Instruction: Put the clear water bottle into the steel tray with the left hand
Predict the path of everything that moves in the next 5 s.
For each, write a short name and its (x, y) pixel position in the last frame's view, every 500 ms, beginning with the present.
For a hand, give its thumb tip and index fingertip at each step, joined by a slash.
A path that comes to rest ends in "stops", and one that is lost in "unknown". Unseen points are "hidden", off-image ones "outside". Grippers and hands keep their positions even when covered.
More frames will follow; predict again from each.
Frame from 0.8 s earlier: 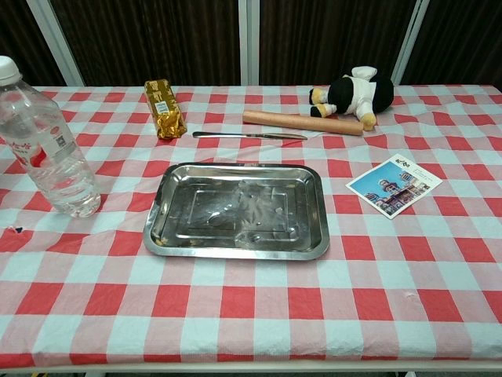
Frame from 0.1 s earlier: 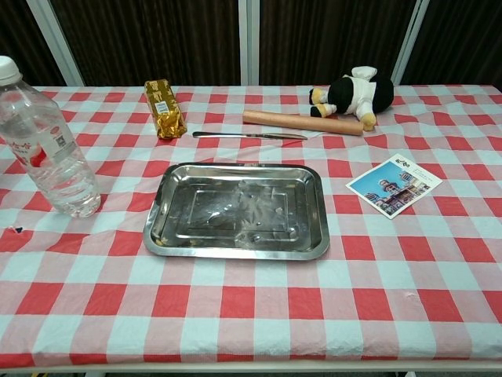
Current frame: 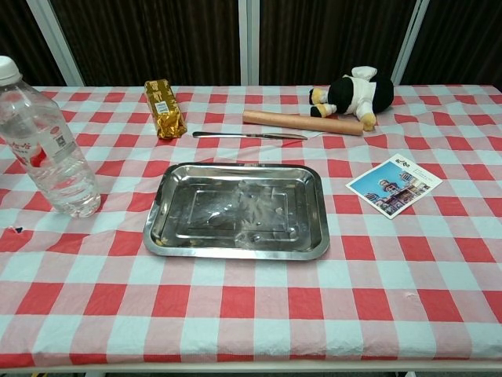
clear water bottle: (45, 143) (45, 143) (45, 143) (49, 142) (48, 140) (45, 93) (51, 39) (46, 43) (90, 46) (45, 31) (55, 21)
left robot hand: outside outside (27, 160)/(37, 97) (54, 155)/(66, 95) (74, 143)/(75, 111) (74, 92)/(68, 63) outside (71, 55)/(62, 24) (120, 32)/(112, 5) (77, 21)/(67, 0) (87, 2)/(77, 0)

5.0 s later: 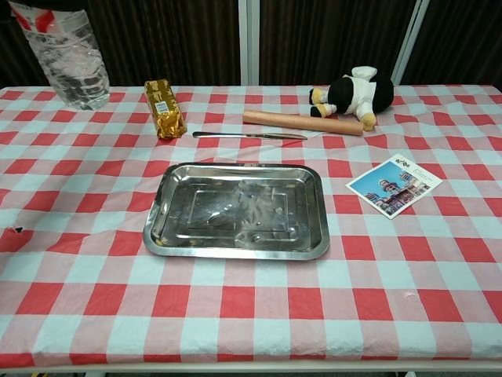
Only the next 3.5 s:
clear water bottle: (55, 21) (129, 63) (180, 104) (187, 136) (186, 153) (187, 157) stops
left robot hand: (87, 2)/(77, 0) (161, 45)/(152, 32) (213, 94)/(206, 72) (222, 140)/(216, 112) (220, 153)/(219, 117) (221, 109)/(224, 51) outside outside

